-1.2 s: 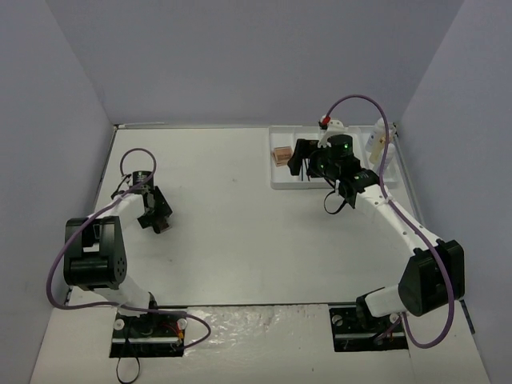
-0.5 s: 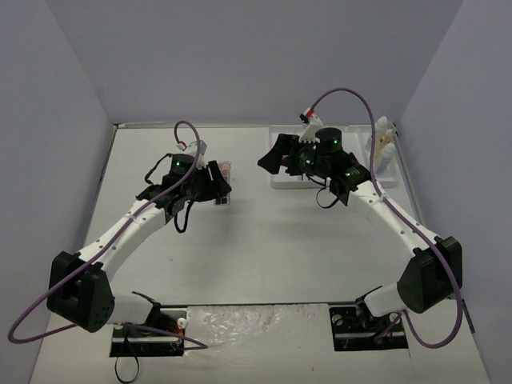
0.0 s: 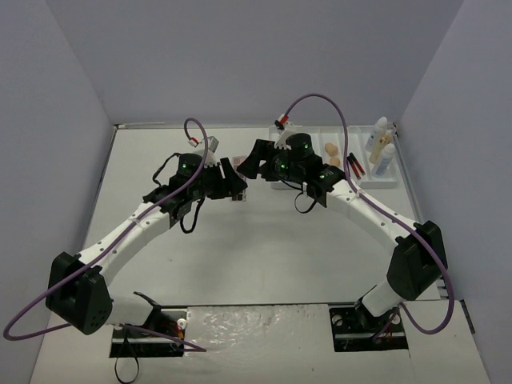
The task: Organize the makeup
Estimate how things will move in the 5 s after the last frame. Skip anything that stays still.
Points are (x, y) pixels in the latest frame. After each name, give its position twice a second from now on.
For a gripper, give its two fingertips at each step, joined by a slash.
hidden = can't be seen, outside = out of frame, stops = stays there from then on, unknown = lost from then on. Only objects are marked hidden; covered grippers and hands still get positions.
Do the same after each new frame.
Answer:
long eyeshadow palette: (239, 178) (243, 178) (254, 174) (283, 156) (287, 154) (282, 166) stops
robot's left gripper: (234, 187)/(246, 185) (239, 185)/(250, 183) (241, 187)/(253, 185) (199, 192)/(225, 188) (158, 207)/(187, 202) (156, 214)/(185, 209) (142, 209)/(174, 205) (129, 200)/(165, 198) (116, 198)/(154, 195) (125, 197)/(161, 194) (133, 195)/(169, 191)
robot's right gripper: (238, 169)/(256, 170) (243, 173)/(252, 174) (246, 173)/(249, 174) (289, 148)/(291, 149) (286, 150)/(288, 150) (280, 156)/(291, 157) (297, 125)/(324, 125) (348, 150)/(383, 153) (387, 179)/(429, 185) (382, 190)/(423, 193) (384, 190)/(427, 192)

